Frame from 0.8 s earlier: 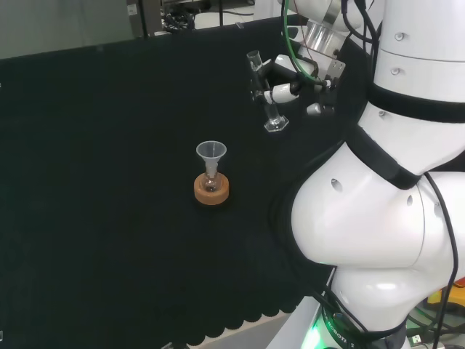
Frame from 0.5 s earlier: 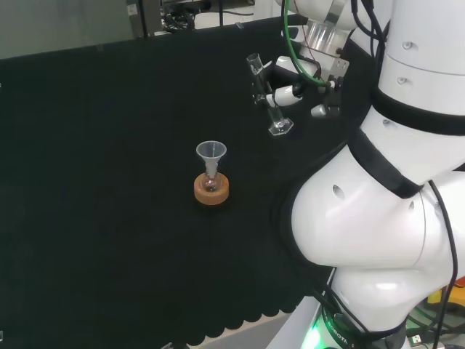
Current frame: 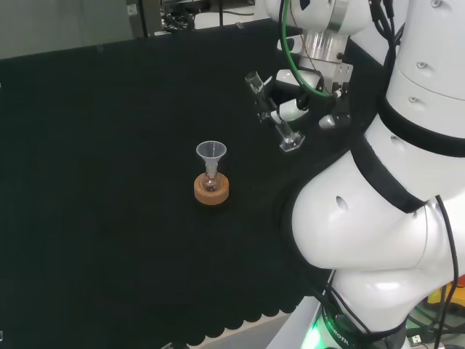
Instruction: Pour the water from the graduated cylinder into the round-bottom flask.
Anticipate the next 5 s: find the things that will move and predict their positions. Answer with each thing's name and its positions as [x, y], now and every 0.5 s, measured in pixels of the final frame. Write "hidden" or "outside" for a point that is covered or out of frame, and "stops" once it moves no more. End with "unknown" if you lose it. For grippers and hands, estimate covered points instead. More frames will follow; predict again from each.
clear graduated cylinder: [272, 111] [273, 131] [272, 140] [270, 149] [264, 153] [264, 152] [264, 151] [264, 148] stops
robot's hand: [261, 118] [264, 139] [265, 151] [263, 162] [258, 165] [256, 164] [260, 165] [261, 162] [262, 160] stops

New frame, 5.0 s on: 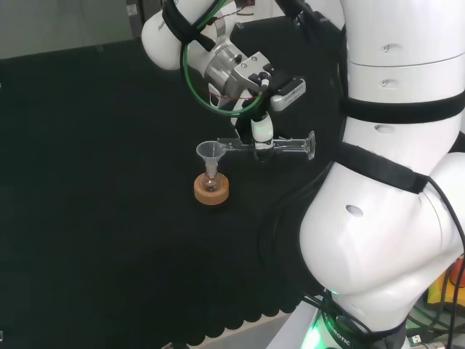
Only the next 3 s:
clear graduated cylinder: [265, 145] [265, 145] [266, 142] [266, 140] [267, 138] stops

